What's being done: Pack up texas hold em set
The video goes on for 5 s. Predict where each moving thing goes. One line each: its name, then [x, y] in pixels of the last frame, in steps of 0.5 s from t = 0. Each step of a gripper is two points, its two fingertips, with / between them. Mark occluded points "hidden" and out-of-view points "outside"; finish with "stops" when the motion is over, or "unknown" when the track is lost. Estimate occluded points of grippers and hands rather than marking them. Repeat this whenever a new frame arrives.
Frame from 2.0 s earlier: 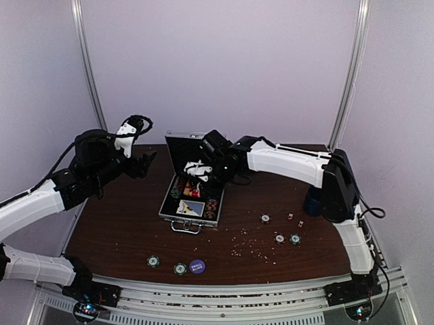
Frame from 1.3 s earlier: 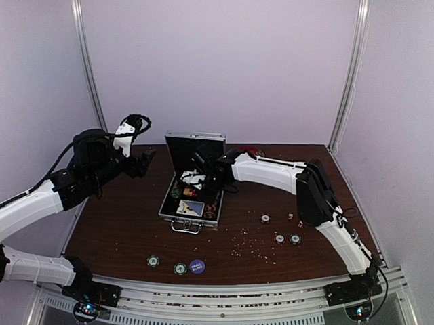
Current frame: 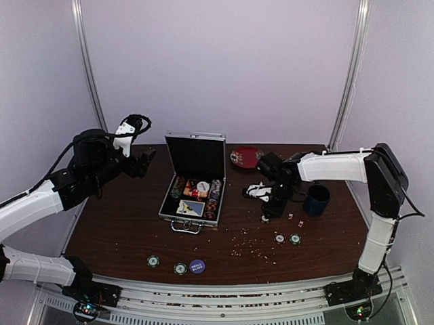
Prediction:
red die: [290, 216] hidden hidden [285, 211] [261, 192] hidden hidden hidden [191, 198] stops
robot's right gripper: [267, 217]/[269, 212] [287, 216]/[291, 210] [290, 218]/[292, 213] [288, 218]/[290, 215] [244, 193]/[245, 190] [205, 193]/[207, 191] [196, 193]/[198, 191] [195, 200]/[197, 197] [196, 197]/[199, 192] [251, 207]/[253, 202] [296, 222]/[299, 215]

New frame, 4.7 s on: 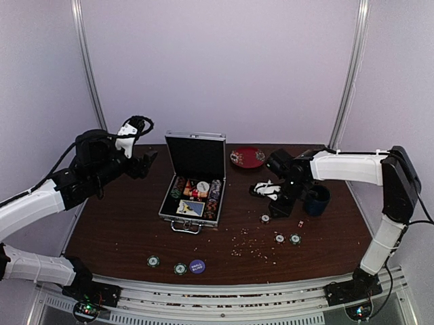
red die: [300, 224] [300, 224] [300, 224] [300, 223] [296, 217] [270, 204] [237, 199] hidden hidden [203, 200] [203, 200]
robot's right gripper: [273, 217]/[276, 212] [300, 224]/[303, 218] [302, 226]/[306, 220] [301, 226]/[304, 221] [299, 224]/[300, 221] [273, 200]/[274, 198] [222, 199]/[223, 196] [208, 194]/[210, 192] [205, 197]/[207, 194] [204, 198]/[207, 193] [229, 195]/[232, 188]

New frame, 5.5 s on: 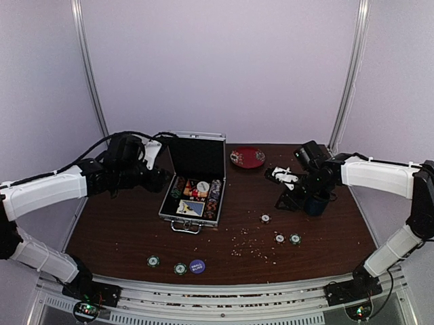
robot's left gripper: [159, 170]/[173, 178] [188, 231]/[196, 248] [193, 244]/[198, 263] [196, 256]/[199, 279] [197, 256]/[200, 277] [197, 257]/[200, 275] [197, 258]/[200, 274] [197, 258]/[200, 274] [196, 259]/[198, 274] [196, 256]/[198, 269] [193, 203]/[200, 214]
robot's right gripper: [276, 207]/[281, 198] [275, 200]/[281, 190] [275, 193]/[282, 183] [275, 194]/[282, 183] [275, 196]/[282, 185] [275, 197]/[282, 186] [275, 199]/[282, 188] [275, 200]/[281, 189] stops

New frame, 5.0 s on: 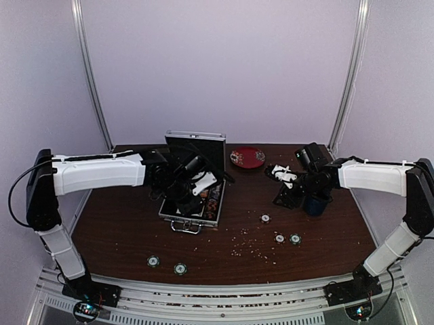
aluminium poker case: [194, 181] [194, 181] [194, 181] [194, 181] [194, 181] [194, 181] [198, 181] [203, 181] stops
red die: hidden hidden hidden [199, 199] [199, 199] [199, 199] [202, 199] [208, 199] stops
red die: hidden hidden hidden [191, 198] [191, 198] [191, 198] [195, 199] [201, 200] stops
red die: [203, 200] [203, 200] [203, 200] [203, 200] [203, 200] [203, 200] [207, 200] [213, 199] stops
purple small blind button: hidden hidden hidden [193, 209] [193, 209] [193, 209] [199, 209] [207, 209] stops
robot's left gripper: [193, 201]/[200, 212] [189, 200]/[196, 209] [189, 202]/[198, 214] [175, 185]/[190, 199] [142, 191]/[153, 194] [154, 200]/[161, 202] [159, 204]/[166, 207] [169, 209]/[175, 213] [160, 201]/[171, 207] [157, 232]/[169, 242] [150, 254]/[164, 264]
robot's right gripper: [274, 202]/[281, 192] [274, 202]/[281, 191] [272, 196]/[285, 176] [273, 195]/[287, 175] [274, 195]/[288, 175] [274, 195]/[288, 176] [274, 196]/[287, 177] [274, 197]/[287, 178] [274, 201]/[285, 182] [269, 212]/[277, 194] [268, 215]/[275, 197]

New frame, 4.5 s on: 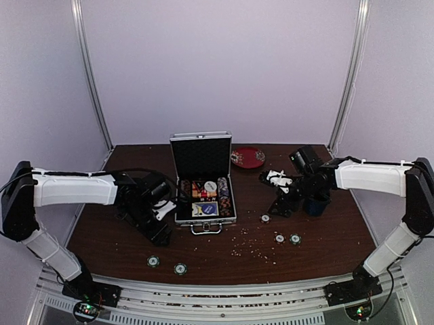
green poker chip: [153, 261] [153, 261] [153, 261] [153, 261] [160, 261] [174, 265] [180, 267] hidden hidden hidden hidden
robot's left gripper: [155, 234]/[168, 244] [151, 254]/[164, 265] [149, 255]/[163, 266] [148, 256]/[160, 265] [152, 260]/[160, 266] [174, 258]/[181, 266] [177, 261]/[184, 269] [176, 263]/[185, 273] [175, 262]/[185, 275] [176, 264]/[185, 275] [177, 265]/[184, 274]
robot's right gripper: [269, 212]/[277, 194] [268, 215]/[275, 197] [268, 217]/[275, 198] [268, 218]/[275, 199] [267, 219]/[274, 200] [267, 219]/[274, 200] [268, 219]/[275, 201] stops

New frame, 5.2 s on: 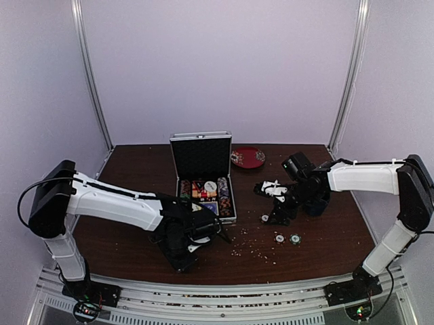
green poker chip: [181, 266] [187, 251] hidden hidden hidden hidden hidden hidden hidden hidden [185, 204]
robot's left gripper: [179, 261]/[186, 270] [185, 227]/[194, 236] [183, 197]/[192, 204] [183, 196]/[192, 202] [181, 199]/[190, 204] [177, 195]/[191, 204] [176, 192]/[191, 204] [169, 196]/[184, 206] [173, 201]/[187, 210] [172, 199]/[186, 207] [167, 196]/[181, 204]

